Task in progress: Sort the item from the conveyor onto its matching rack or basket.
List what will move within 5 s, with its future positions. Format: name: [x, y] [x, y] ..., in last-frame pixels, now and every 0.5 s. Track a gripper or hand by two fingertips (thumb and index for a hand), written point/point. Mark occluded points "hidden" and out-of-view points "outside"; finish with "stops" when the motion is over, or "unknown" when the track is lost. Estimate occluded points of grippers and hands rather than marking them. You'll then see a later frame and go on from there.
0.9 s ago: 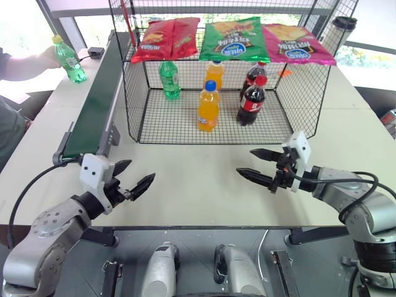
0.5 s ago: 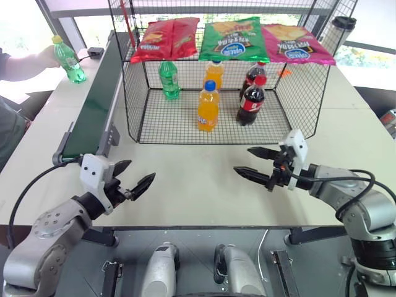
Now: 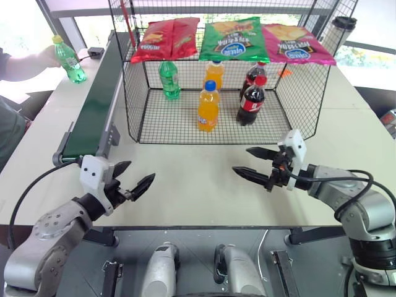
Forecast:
green soda bottle with yellow cap: [69, 61] [77, 32] [95, 30] [100, 39] [94, 53] [86, 71] [75, 96] [72, 103] [98, 94] [145, 92] [167, 98]
left gripper: [131, 161]/[155, 173] [131, 159]/[155, 171] [130, 155]/[155, 166] [104, 118]/[133, 128] [62, 114]/[93, 116] [60, 113]/[92, 114] [63, 114]/[95, 115] [64, 114]/[92, 114] [91, 108]/[118, 108] [137, 107]/[161, 106] [158, 109]/[178, 109]
right gripper: [246, 150]/[232, 168] [245, 149]/[232, 167] [244, 149]/[231, 167] [242, 142]/[228, 160] [221, 147]/[209, 170] [222, 147]/[209, 169] [224, 148]/[211, 170] [225, 149]/[212, 171] [230, 148]/[217, 168] [245, 142]/[229, 161] [254, 140]/[236, 158]
human hand: [61, 50]/[68, 53] [65, 23]/[75, 26] [78, 21]/[87, 23] [49, 69]/[53, 74] outside outside outside outside outside outside outside

